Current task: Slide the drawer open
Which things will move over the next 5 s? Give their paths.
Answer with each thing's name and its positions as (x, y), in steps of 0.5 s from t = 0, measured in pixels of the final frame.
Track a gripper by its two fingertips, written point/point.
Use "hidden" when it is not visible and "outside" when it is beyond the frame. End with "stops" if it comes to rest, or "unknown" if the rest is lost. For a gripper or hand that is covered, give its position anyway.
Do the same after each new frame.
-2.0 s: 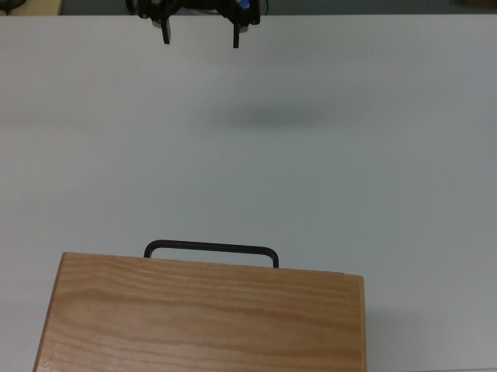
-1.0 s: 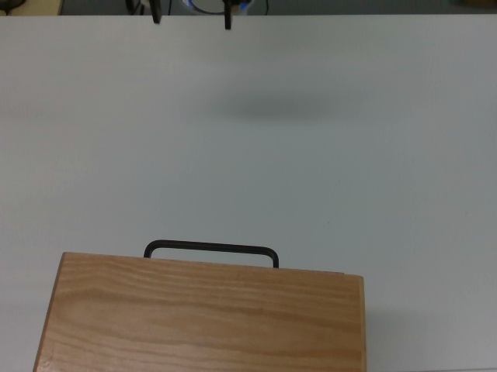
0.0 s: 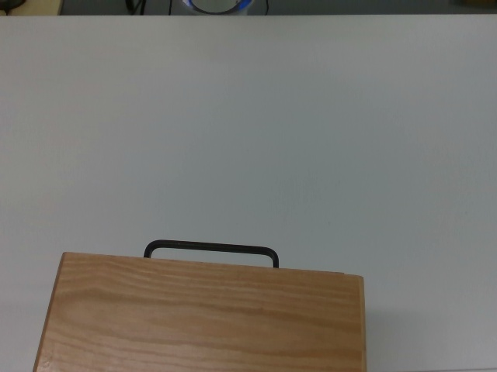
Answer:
wooden drawer with black handle: (205, 356) (205, 356) (205, 356) (205, 356) (205, 356) (205, 356) (205, 356) (205, 354) (206, 346) (210, 318) (217, 260)
gripper: outside outside outside (183, 53)/(173, 73) (201, 146)/(192, 169) (199, 210)/(195, 233) (199, 225)/(199, 250) (196, 237)/(199, 255) (198, 244)/(199, 249) (199, 220)/(201, 227) (200, 159)/(201, 167)

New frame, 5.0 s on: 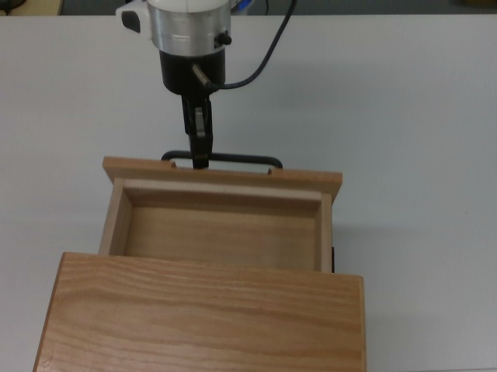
wooden drawer with black handle: (217, 260) (224, 201) (226, 184) stops
gripper: (200, 159)/(201, 167) (198, 98)/(198, 107) (191, 63)/(192, 72) (169, 52)/(170, 75) (153, 27)/(183, 61) (164, 27)/(223, 47) (172, 33)/(238, 35) (164, 46)/(228, 47) (163, 46)/(228, 46) (152, 44)/(217, 44) (136, 45)/(200, 47)

